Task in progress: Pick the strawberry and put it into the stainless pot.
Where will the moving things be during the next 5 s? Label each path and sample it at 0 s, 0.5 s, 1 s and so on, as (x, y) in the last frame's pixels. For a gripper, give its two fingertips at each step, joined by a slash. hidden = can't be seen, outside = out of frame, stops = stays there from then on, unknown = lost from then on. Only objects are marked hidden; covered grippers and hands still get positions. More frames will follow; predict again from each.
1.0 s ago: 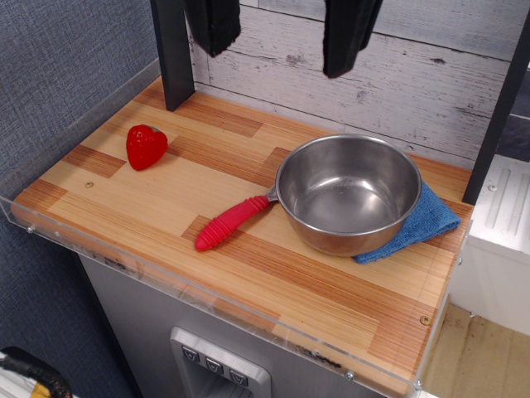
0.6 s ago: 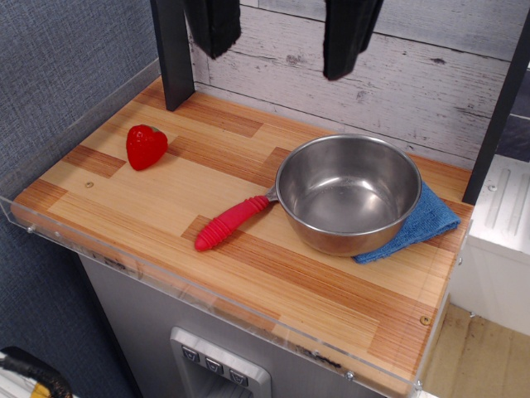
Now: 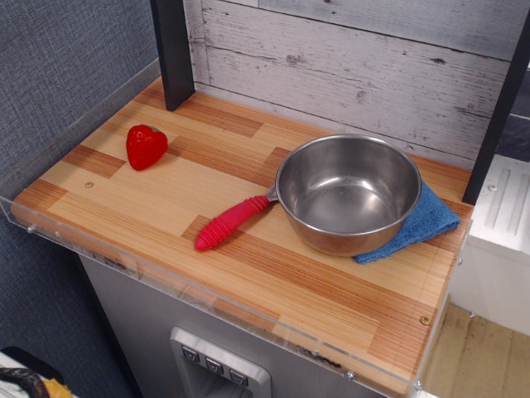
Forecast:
red toy strawberry: (147, 147) (147, 147) (147, 147) (147, 147) (147, 147) (147, 147) (149, 146) (156, 142) stops
black robot gripper: outside outside outside outside (111, 28)/(173, 3) (120, 83)/(178, 61) (127, 124)/(180, 105) (129, 147)/(180, 128) (131, 160)/(181, 143) (135, 159)/(180, 144) (137, 161)/(183, 144)

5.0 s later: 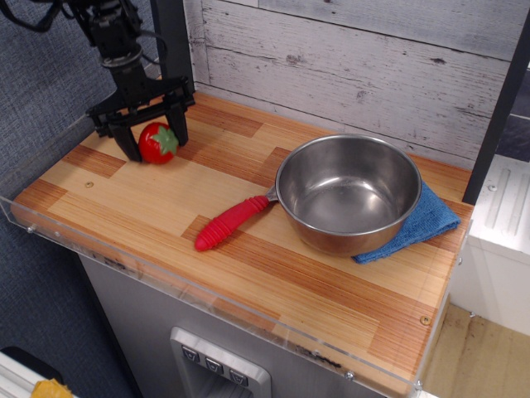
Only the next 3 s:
red toy strawberry: (158, 143) (174, 84) (190, 24) (276, 55) (358, 110) (353, 164) (331, 190)
black robot gripper: (137, 161)/(183, 144) (151, 104)/(200, 85) (165, 46)/(218, 27) (247, 75)/(306, 60) (326, 128)/(389, 121) (322, 177)/(383, 178) (301, 202)/(360, 205)

